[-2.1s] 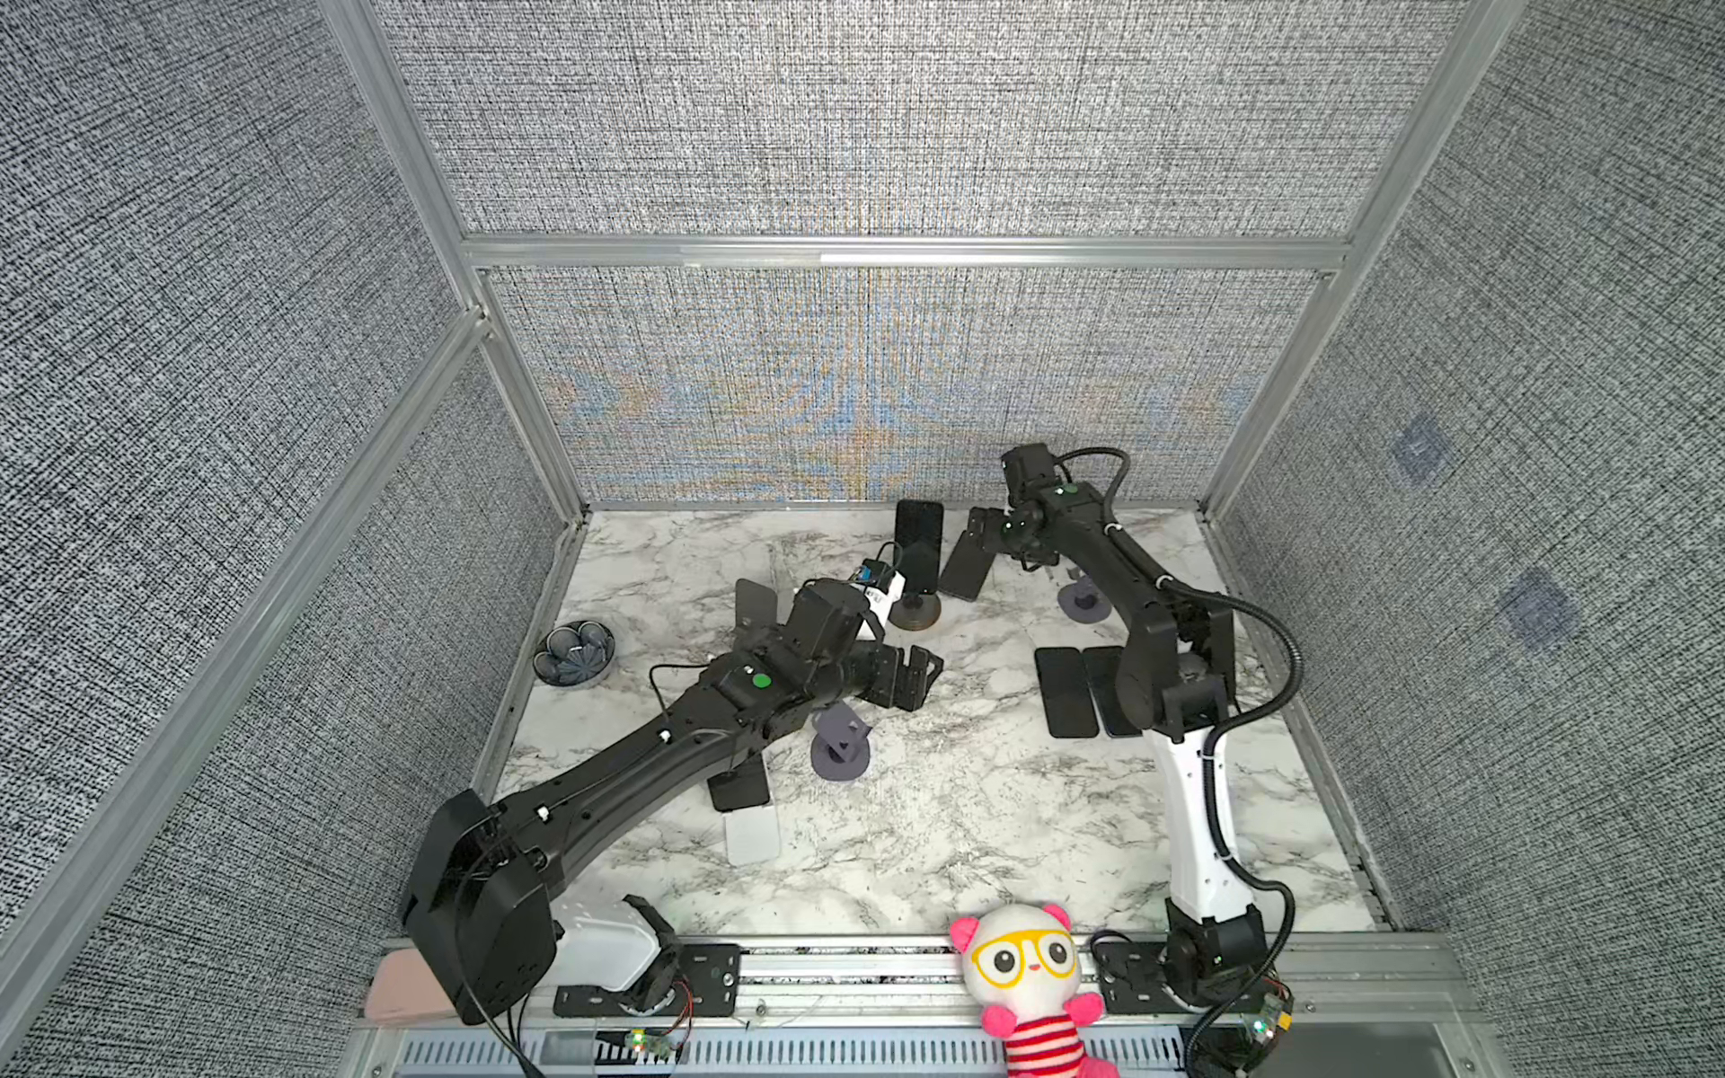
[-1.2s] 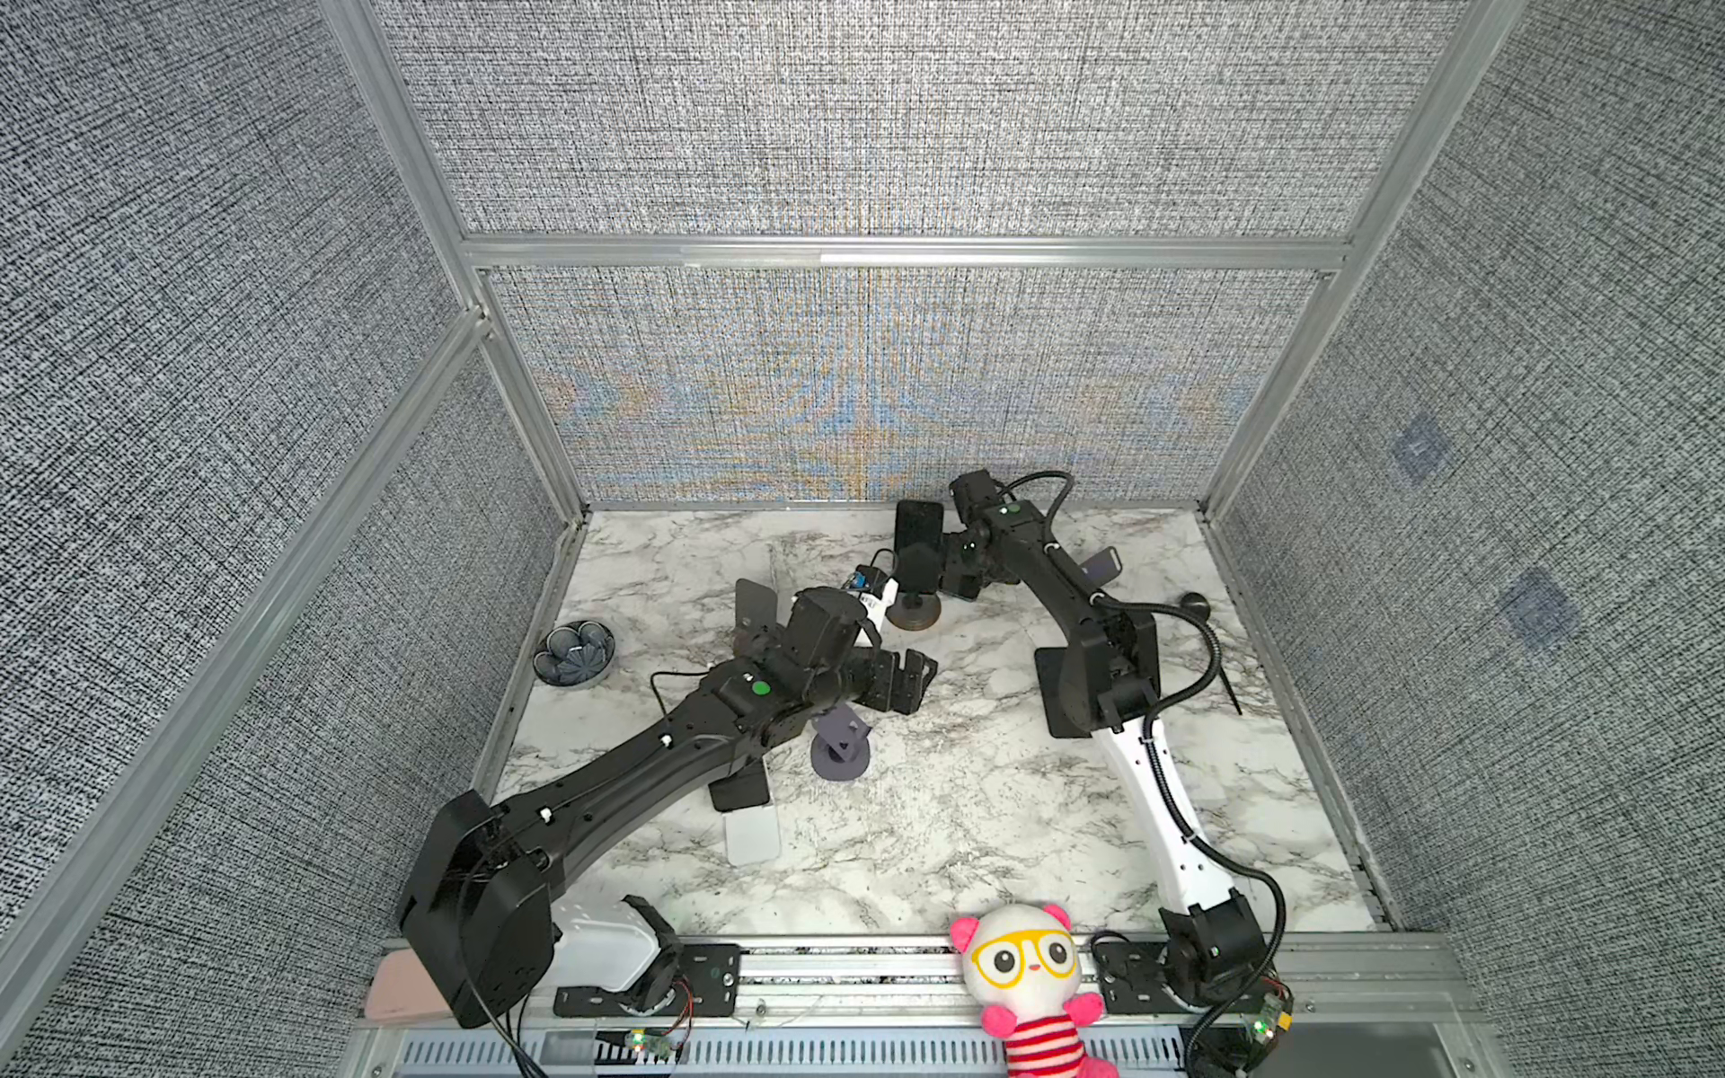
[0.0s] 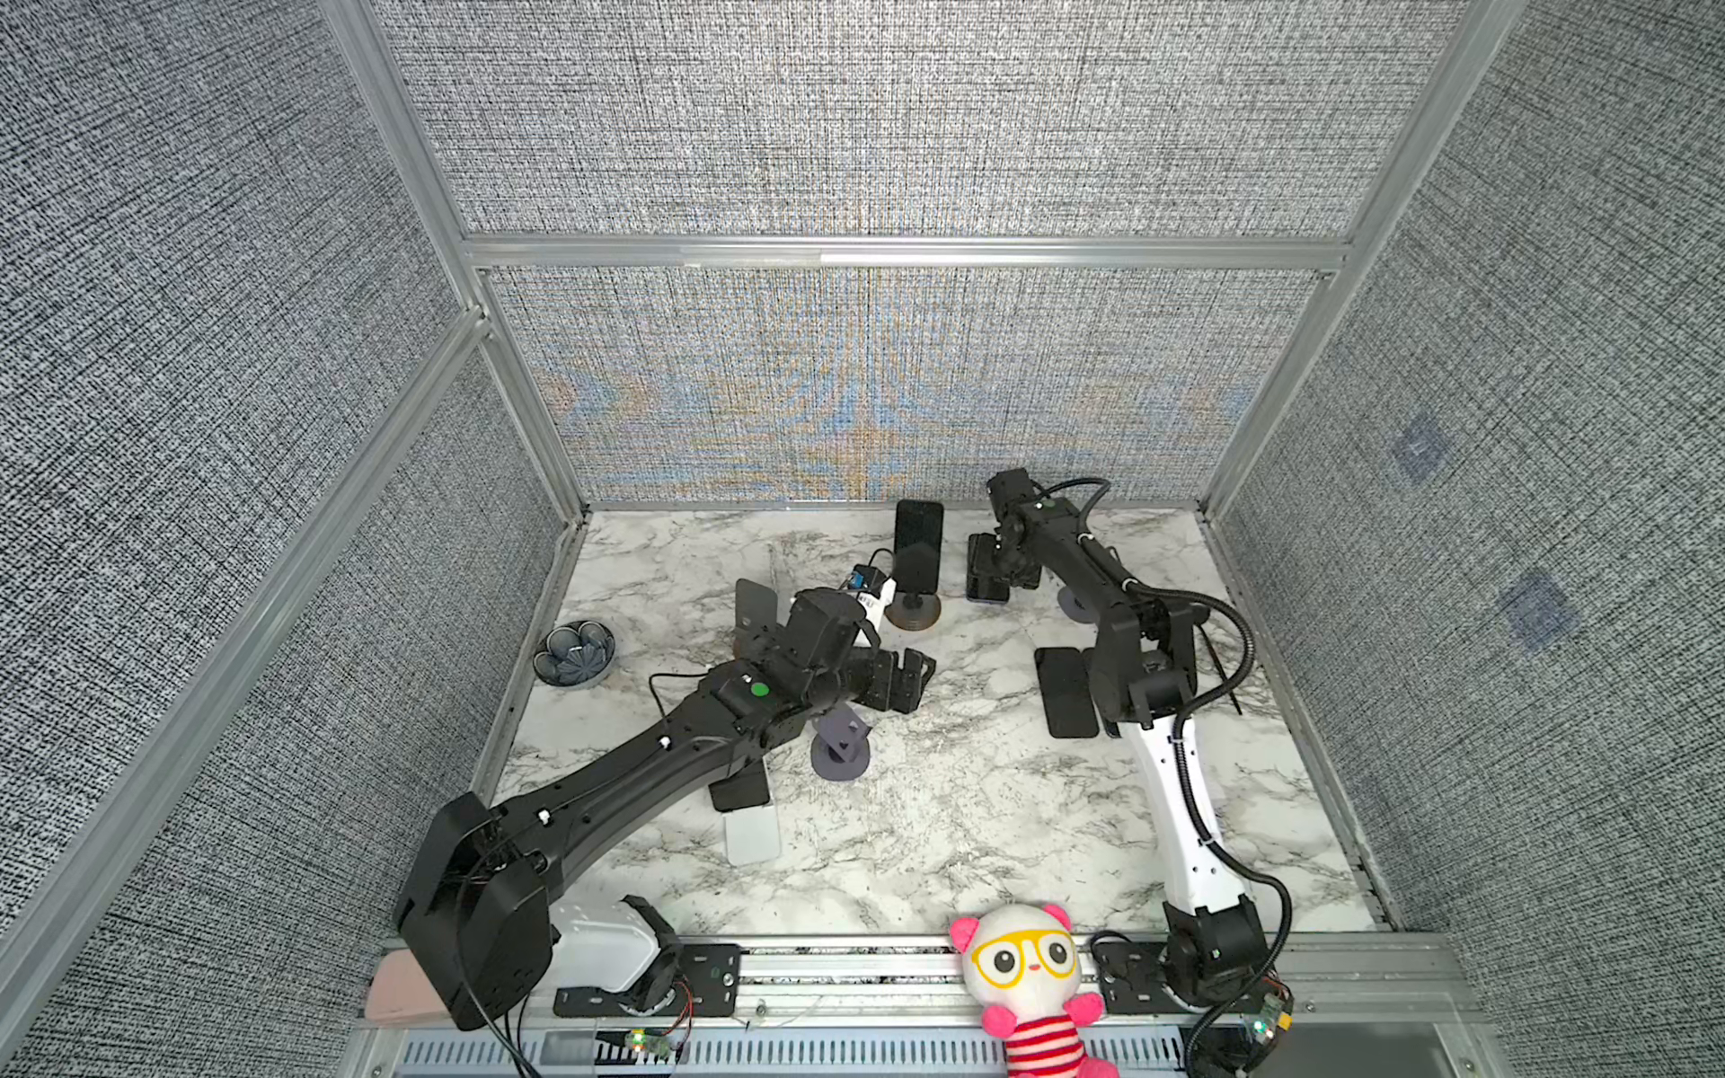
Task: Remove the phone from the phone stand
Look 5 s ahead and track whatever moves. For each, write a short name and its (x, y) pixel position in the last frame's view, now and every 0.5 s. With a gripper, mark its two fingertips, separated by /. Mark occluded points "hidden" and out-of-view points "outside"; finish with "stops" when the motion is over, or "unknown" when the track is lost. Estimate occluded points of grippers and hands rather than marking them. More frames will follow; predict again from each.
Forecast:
black phone: (987, 566) (987, 569) (991, 582) (997, 599) (998, 632) (1005, 677) (1012, 698) stops
robot's left gripper: (872, 648)/(932, 666) (872, 646)/(933, 663) (871, 645)/(932, 662) (871, 645)/(932, 662) (869, 648)/(930, 666) (871, 653)/(930, 671) (872, 659)/(932, 676) (876, 658)/(935, 675) (877, 653)/(937, 671) (850, 639)/(914, 658) (837, 643)/(900, 671)
robot's right gripper: (978, 578)/(1013, 586) (963, 580)/(1011, 587) (971, 593)/(1011, 596) (979, 614)/(1015, 616) (978, 659)/(1014, 660) (983, 710)/(1021, 712) (992, 726)/(1031, 728) (999, 729)/(1044, 731) (999, 707)/(1056, 709) (966, 625)/(1006, 620) (949, 524)/(968, 520)

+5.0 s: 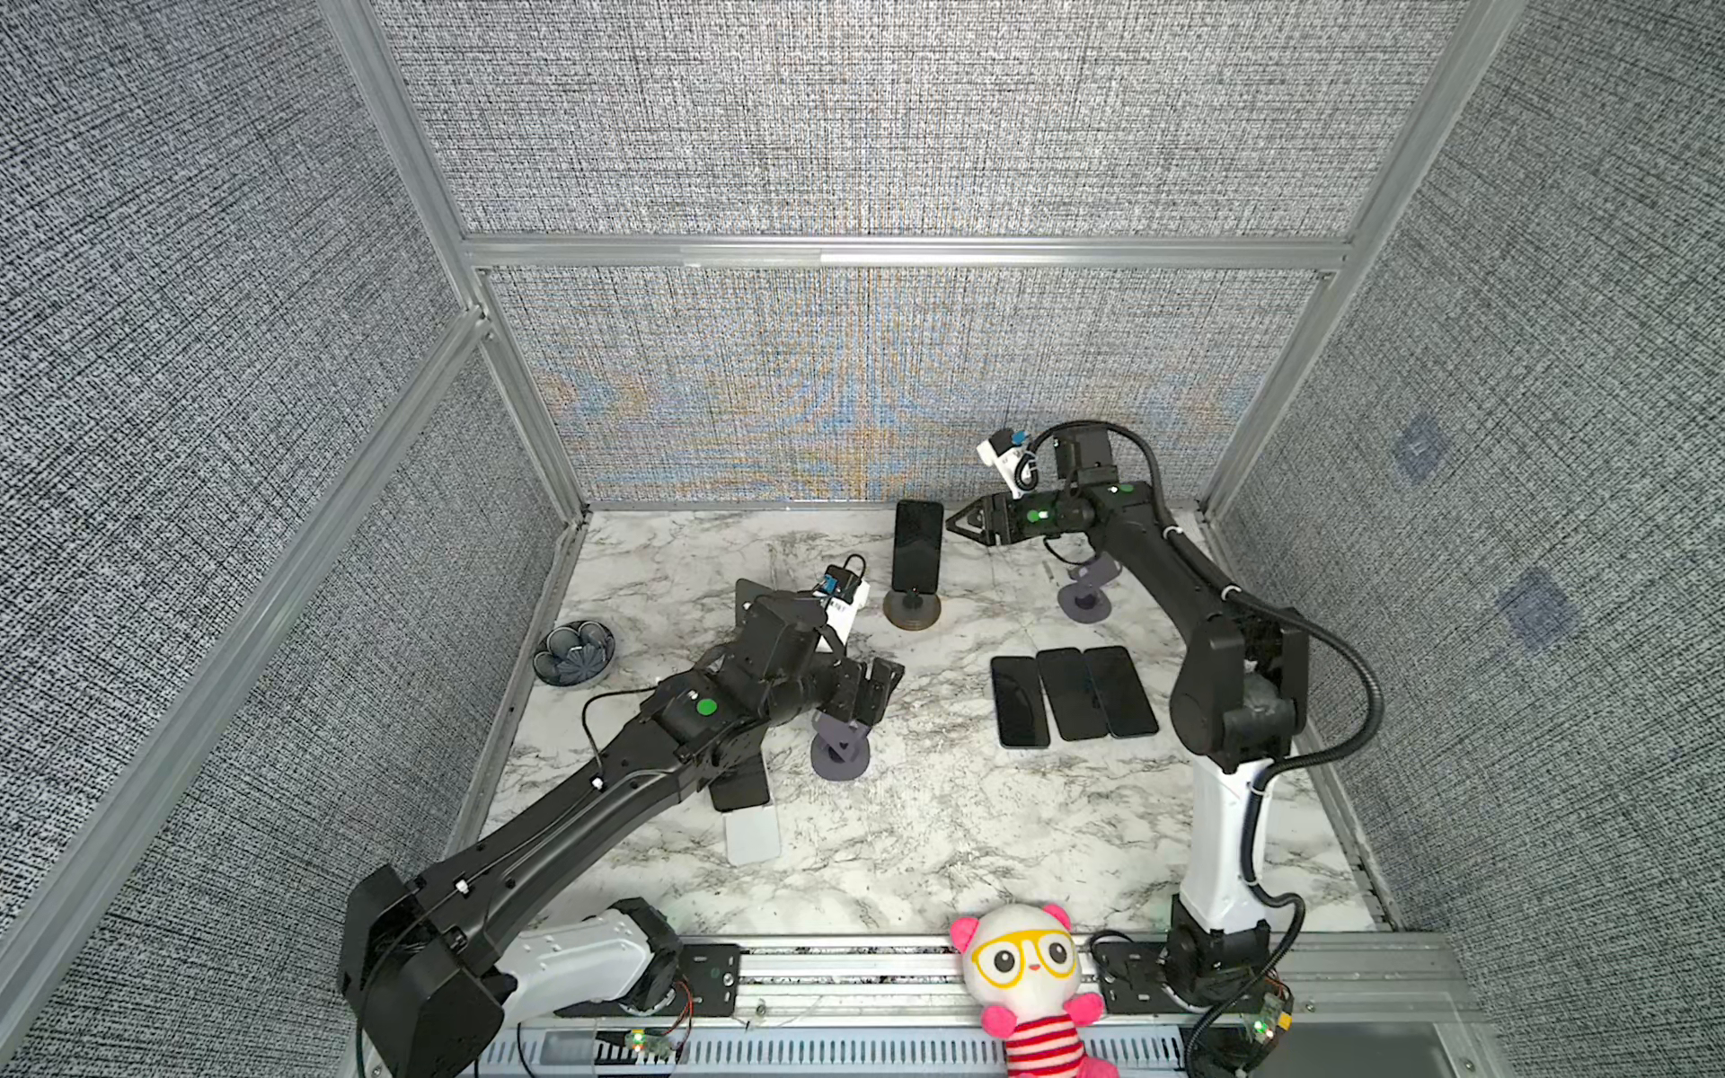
black phone: (916, 547) (916, 547) (916, 547) (939, 561) (961, 575) (987, 601) (976, 607) (971, 609) (970, 639) (955, 679) (967, 692)
robot's left gripper: (837, 643)/(900, 671) (844, 649)/(904, 679) (845, 652)/(905, 682) (844, 652)/(905, 682) (862, 632)/(920, 661) (916, 602)/(954, 619) (951, 615)/(969, 623) (965, 623)/(967, 624) (959, 646)/(963, 646) (951, 688)/(955, 687) (964, 700)/(969, 699)
robot's right gripper: (949, 524)/(968, 520) (924, 527)/(944, 523) (928, 522)/(934, 520) (932, 519)/(933, 518) (971, 515)/(971, 515) (1008, 572)/(1009, 572) (1003, 581)/(1003, 581) (994, 573)/(993, 572) (1050, 613)/(1071, 618) (1142, 672)/(1168, 682) (1157, 665)/(1178, 673)

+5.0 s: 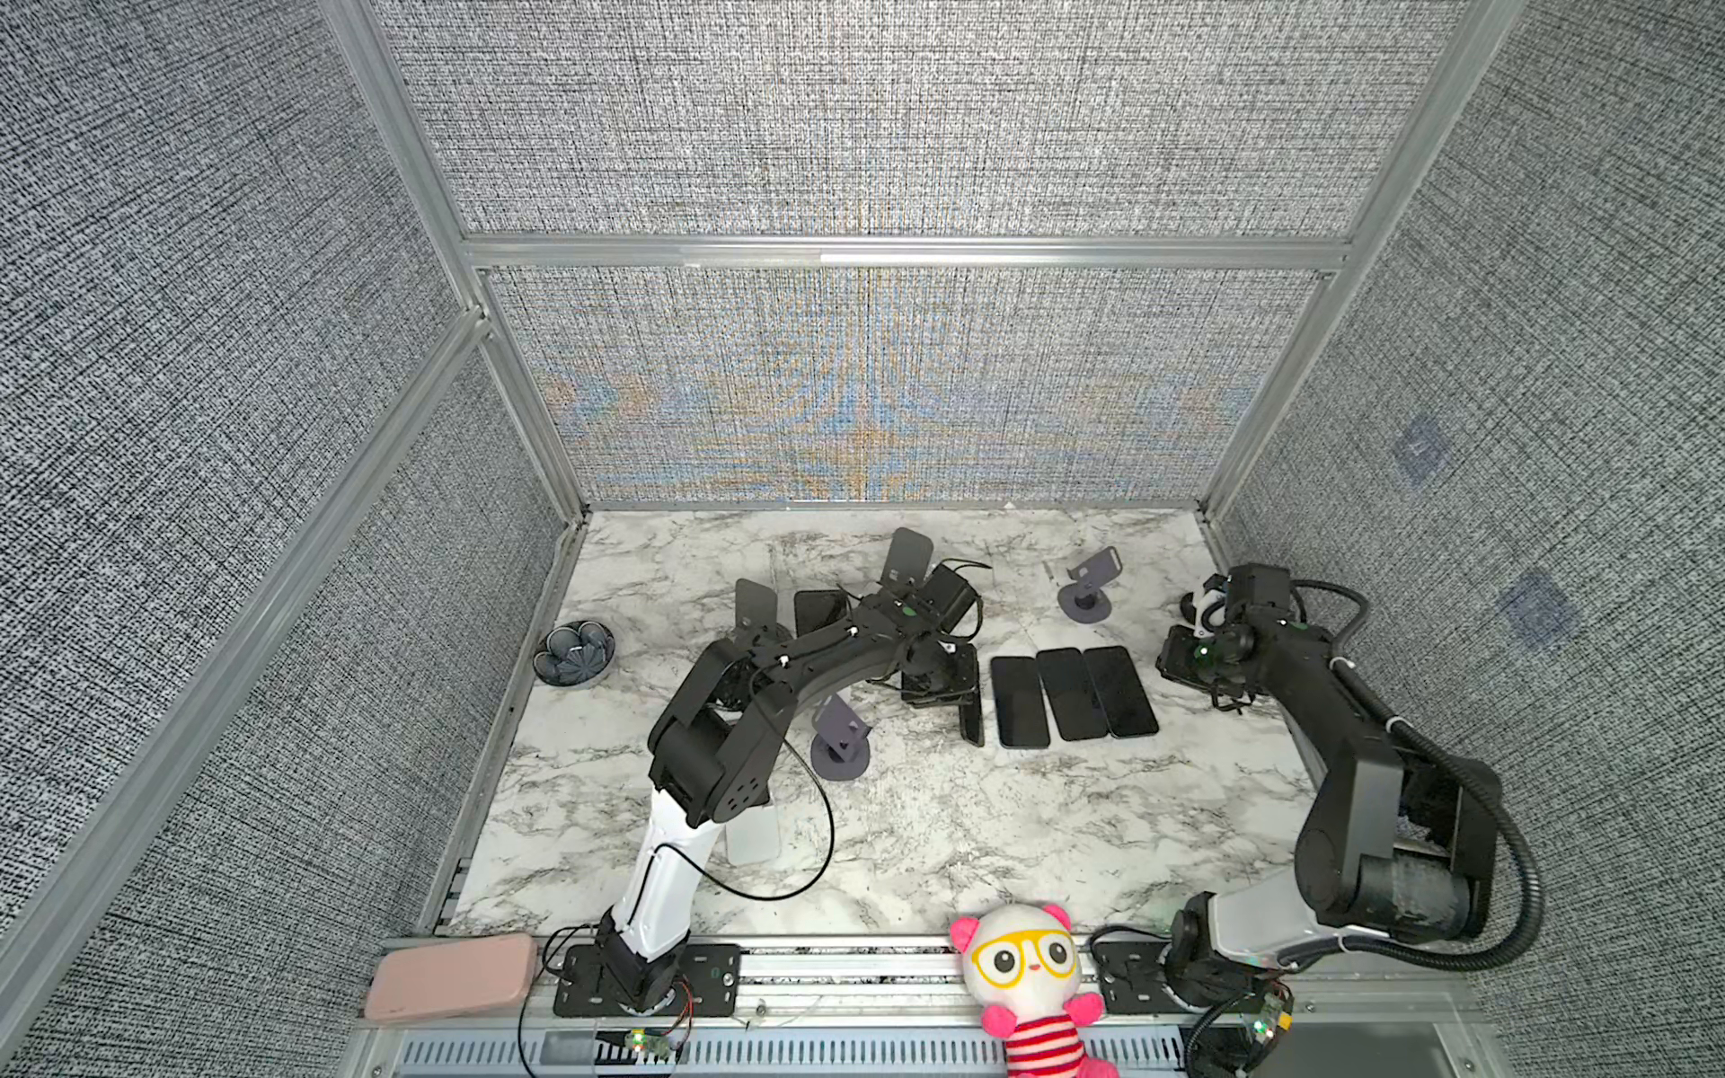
black phone: (819, 628) (819, 628) (819, 628) (819, 628) (819, 628) (819, 628) hidden (819, 628) (819, 628) (832, 616) (865, 591)
robot's left gripper: (965, 701)/(969, 700) (978, 709)/(982, 708) (980, 705)/(989, 703) (963, 715)/(996, 706) (952, 704)/(1002, 695) (968, 639)/(1019, 653) (841, 601)/(901, 623) (737, 649)/(801, 655) (729, 667)/(792, 671) (732, 668)/(793, 672) (763, 648)/(819, 660)
robot's right gripper: (1158, 663)/(1179, 670) (1154, 664)/(1176, 671) (1149, 670)/(1172, 678) (1147, 675)/(1169, 682) (1136, 667)/(1162, 675) (1101, 622)/(1129, 621) (947, 605)/(970, 588) (848, 616)/(868, 592) (823, 614)/(837, 595) (833, 600)/(834, 599) (891, 557)/(891, 557)

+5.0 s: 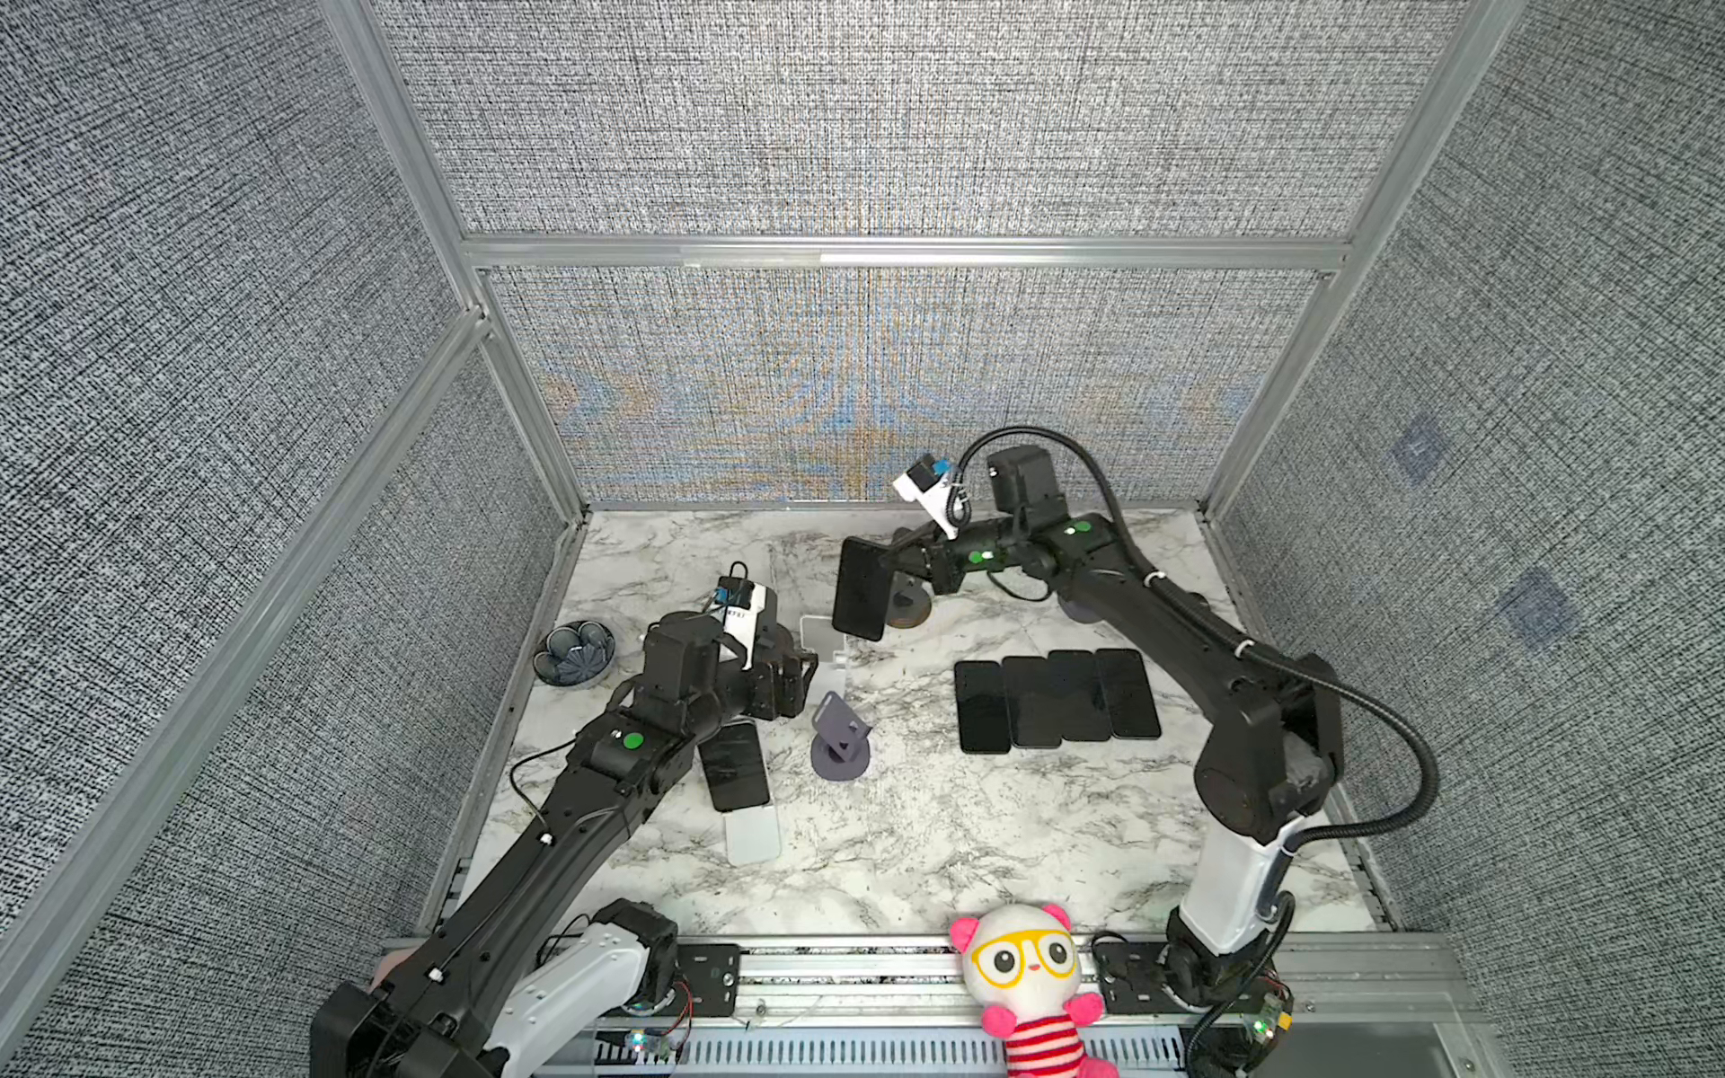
black phone: (862, 588) (895, 638) (915, 663) (917, 659) (924, 650) (942, 676) (933, 697) stops
robot's left gripper: (757, 650)/(815, 660) (850, 636)/(875, 648) (881, 644)/(900, 655) (900, 654)/(901, 654) (906, 637)/(909, 637) (933, 671)/(937, 671) (925, 691)/(928, 691) (931, 689)/(935, 689) (933, 684)/(937, 683) (908, 700)/(938, 692) (911, 697)/(947, 689)
robot's right gripper: (882, 559)/(883, 558) (940, 623)/(940, 622) (938, 623)/(938, 623) (929, 609)/(929, 609) (990, 611)/(1001, 608) (1090, 656)/(1113, 660) (1102, 662)/(1125, 667) stops

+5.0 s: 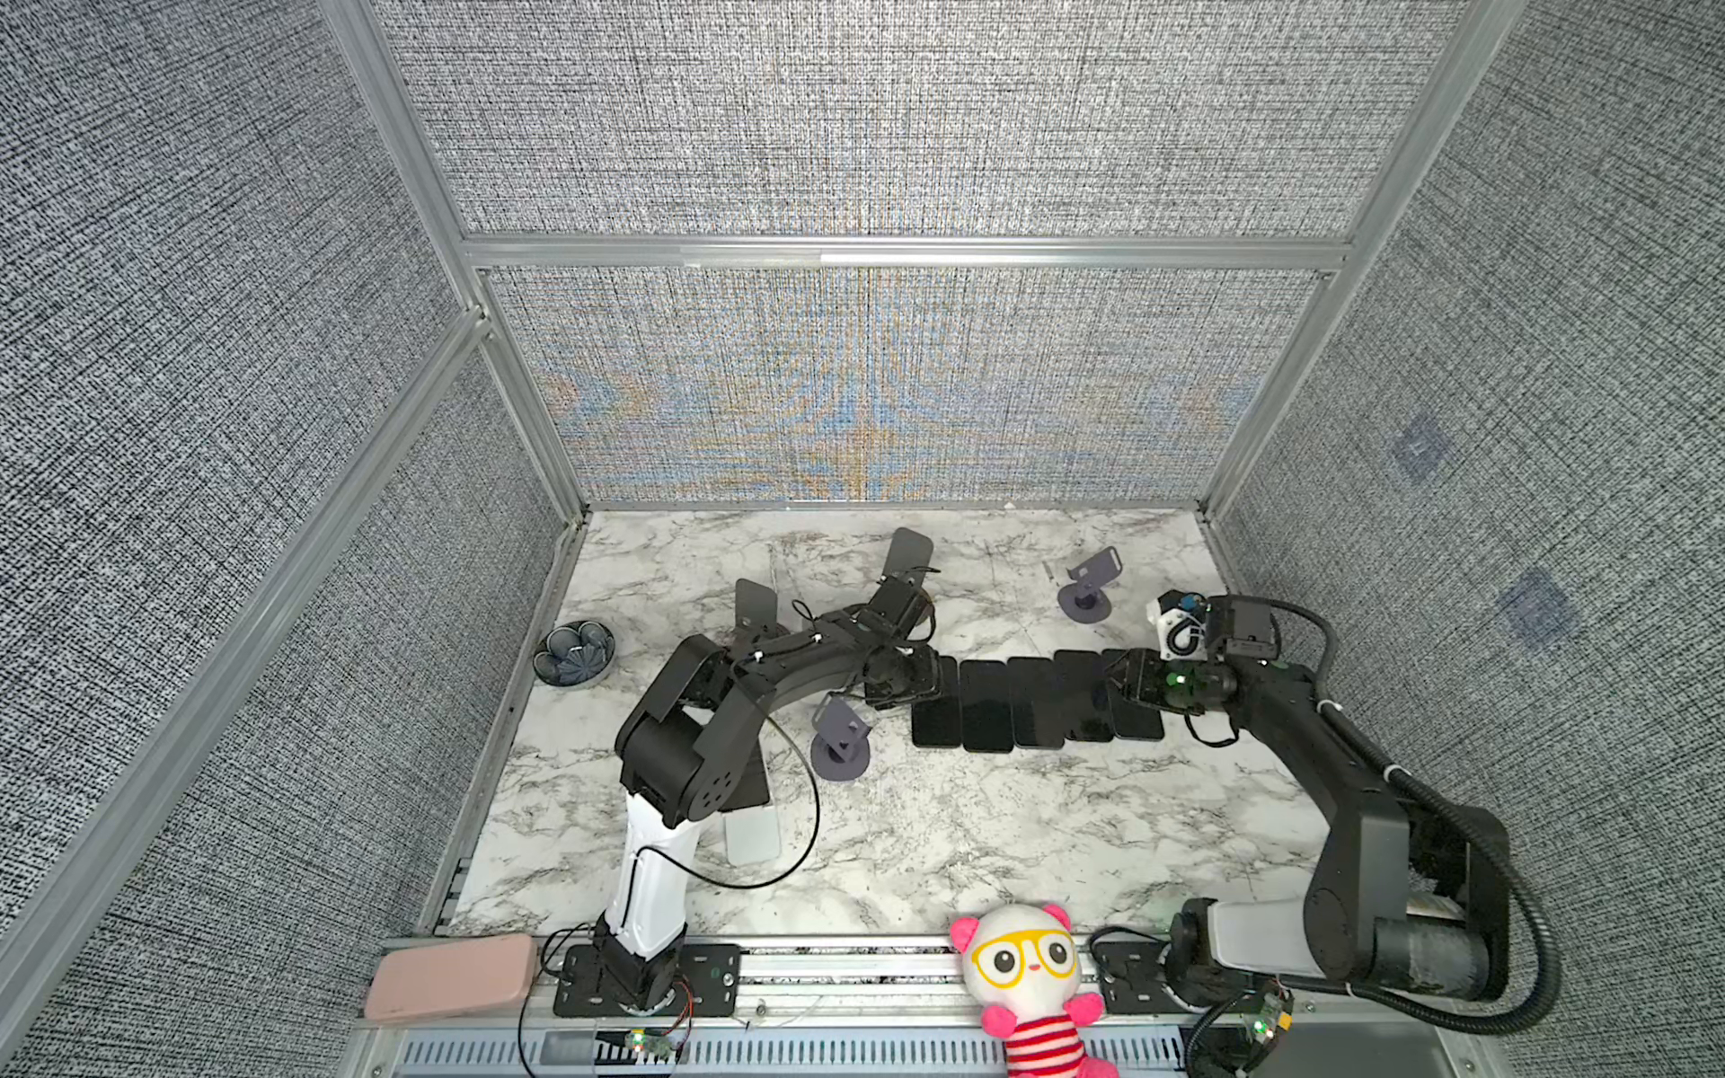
purple phone stand: (841, 738) (841, 738) (841, 738) (847, 730) (862, 710) (895, 620) (863, 536) (855, 561) (841, 585) stops
robot's left gripper: (911, 697)/(947, 689) (863, 636)/(910, 646) (820, 698)/(855, 706) (836, 713)/(848, 715) (869, 688)/(870, 688) (910, 603)/(912, 603) (856, 508)/(857, 508) (851, 536)/(853, 535) (835, 548)/(836, 548) (832, 559)/(839, 556) (821, 542)/(856, 536)

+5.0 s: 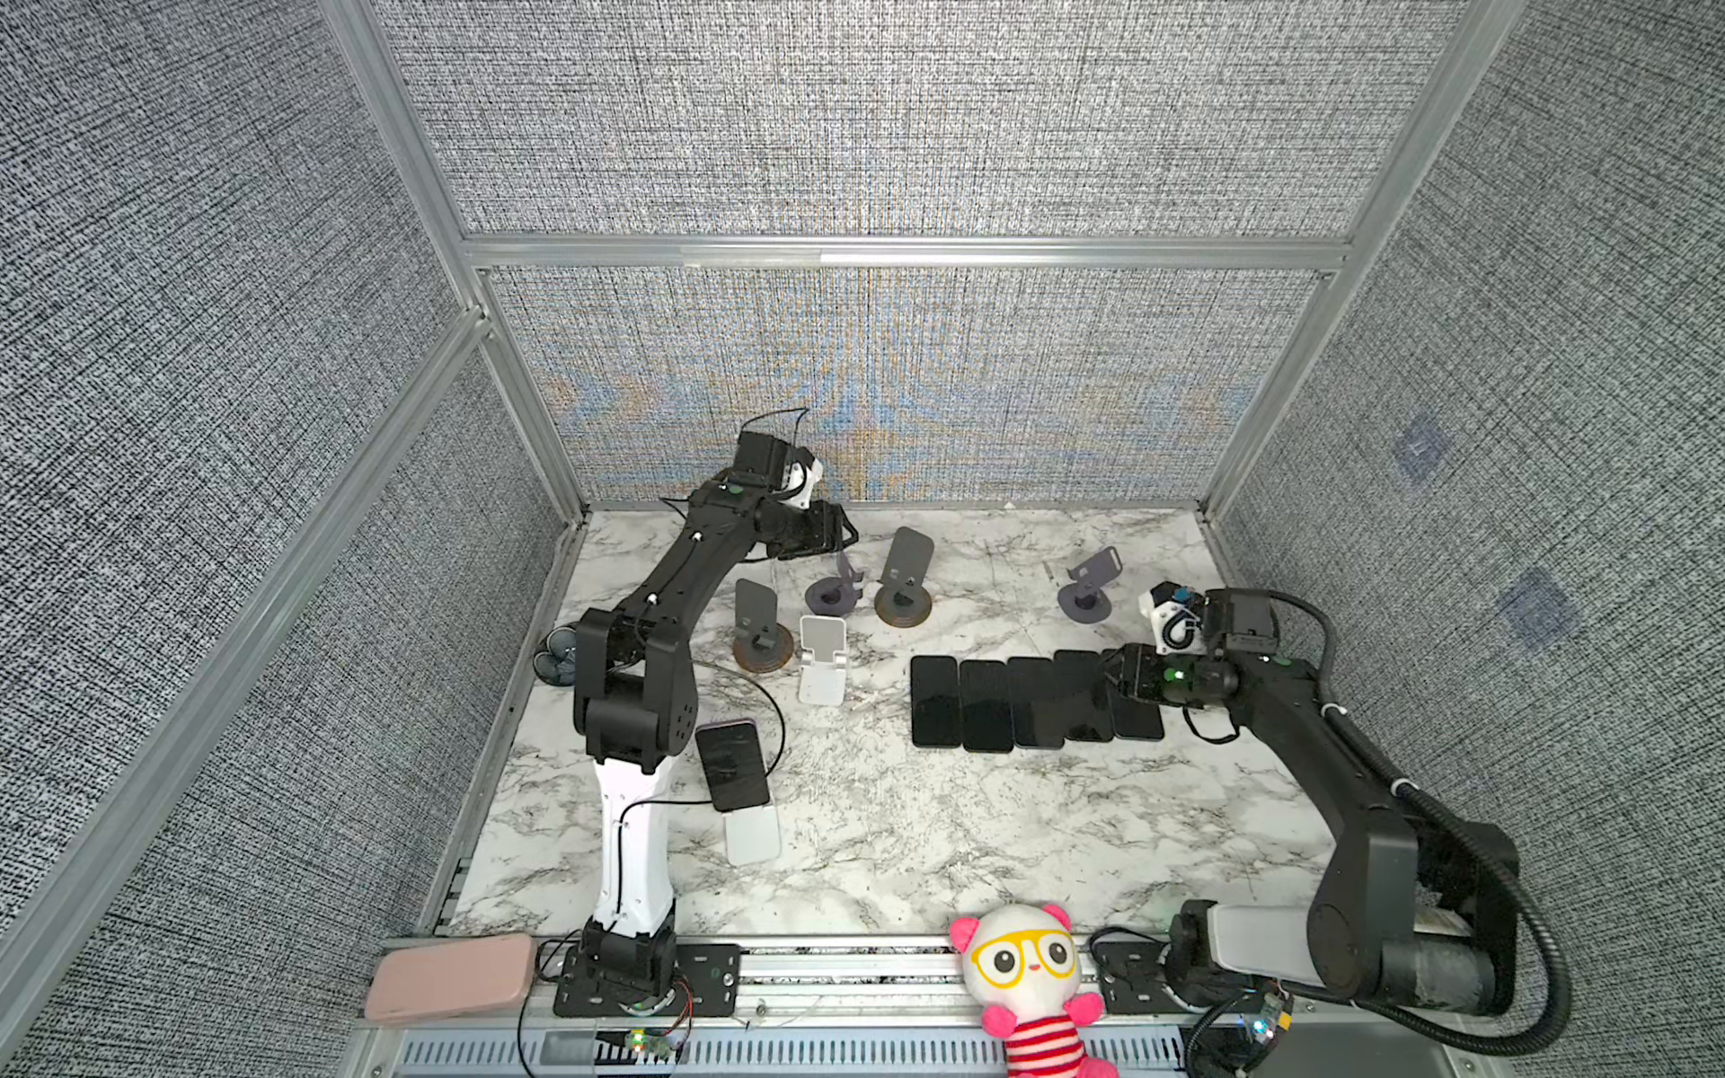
white phone stand: (822, 660) (822, 660) (822, 660) (833, 645) (923, 612) (983, 588) stops
robot's left gripper: (821, 542)/(856, 536) (771, 578)/(814, 578) (694, 662)/(756, 661) (685, 678)/(748, 678) (688, 674)/(750, 677) (692, 673)/(753, 676) (685, 688)/(749, 687) (686, 694)/(749, 688) (681, 691)/(750, 687) (665, 708)/(743, 700) (676, 727)/(753, 715)
robot's right gripper: (1096, 669)/(1119, 674) (914, 639)/(937, 621) (823, 635)/(842, 614) (826, 621)/(828, 619) (960, 575)/(963, 573) (999, 555)/(1003, 554) (985, 541)/(988, 539) (978, 556)/(987, 552) (980, 560)/(1007, 547) (1006, 563)/(1038, 551) (1023, 556)/(1059, 547)

